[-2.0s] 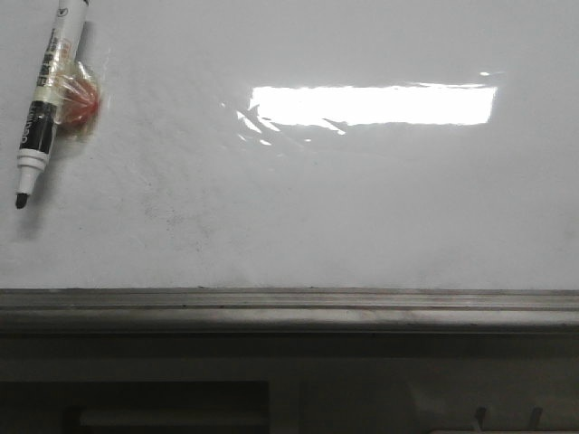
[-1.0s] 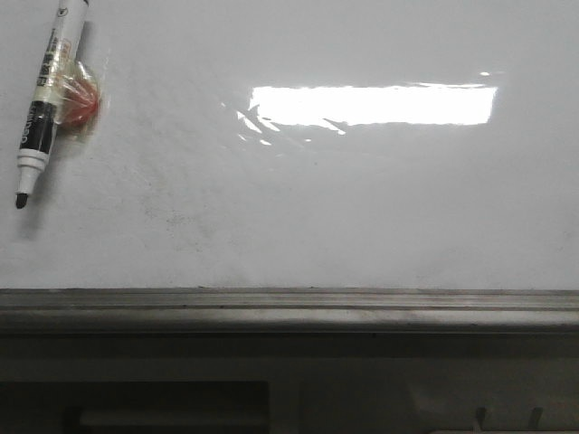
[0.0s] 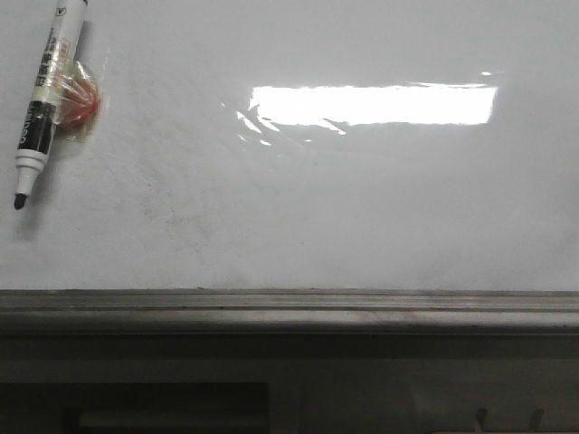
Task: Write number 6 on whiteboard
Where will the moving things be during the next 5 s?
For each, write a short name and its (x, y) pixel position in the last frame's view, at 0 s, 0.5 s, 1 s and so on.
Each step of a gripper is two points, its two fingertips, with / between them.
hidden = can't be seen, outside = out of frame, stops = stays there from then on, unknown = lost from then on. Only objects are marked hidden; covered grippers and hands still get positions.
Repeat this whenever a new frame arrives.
black marker with taped red magnet: (52, 96) (52, 96) (54, 85) (55, 75) (72, 75) (114, 91) (155, 107) (174, 91) (177, 54) hidden hidden
left gripper: outside outside outside outside (85, 134)/(75, 130) (111, 170)/(100, 161) (137, 206)/(126, 192) (151, 174)/(137, 166) (157, 96)/(140, 101) outside outside
right gripper: outside outside outside outside outside outside (204, 0)/(222, 69) (208, 0)/(225, 44) (215, 0)/(231, 3) outside outside

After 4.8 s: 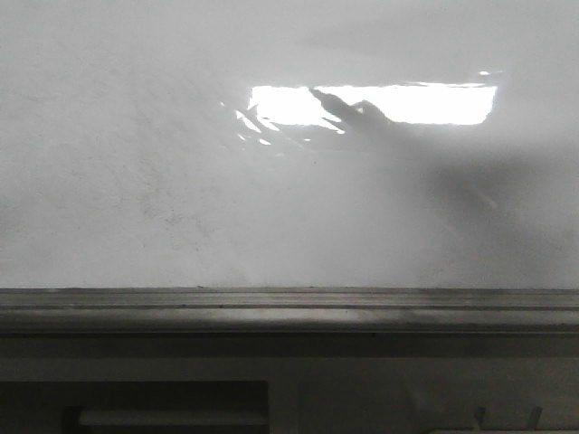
black marker with taped red magnet: hidden hidden (351, 81) (286, 41) (214, 7) (208, 8) (206, 5) (139, 22) (107, 28) (115, 31) (117, 41)
left gripper: outside outside outside outside outside (201, 75)/(179, 74) (199, 75)/(177, 71) (165, 46)/(144, 52) (137, 54)/(115, 68) (132, 91)/(108, 106) (142, 104)/(112, 118)
right gripper: outside outside (378, 32)/(400, 47) outside outside outside outside outside outside (529, 3)/(569, 36) (529, 0)/(565, 30)

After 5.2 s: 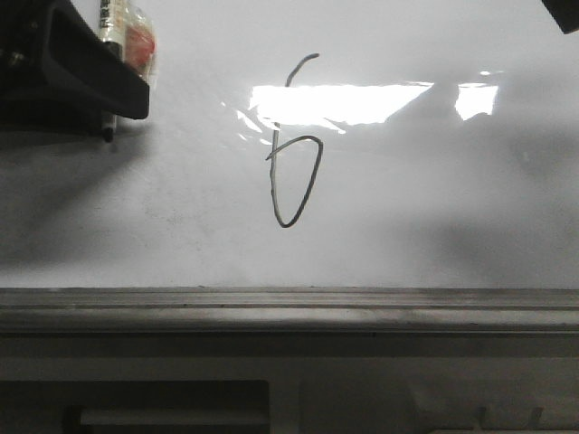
left gripper: (147, 102)/(112, 119) (121, 7)/(41, 49) outside outside outside outside outside outside outside outside outside
right gripper: (529, 0)/(565, 30) (541, 0)/(577, 29) outside outside outside outside outside outside outside outside outside

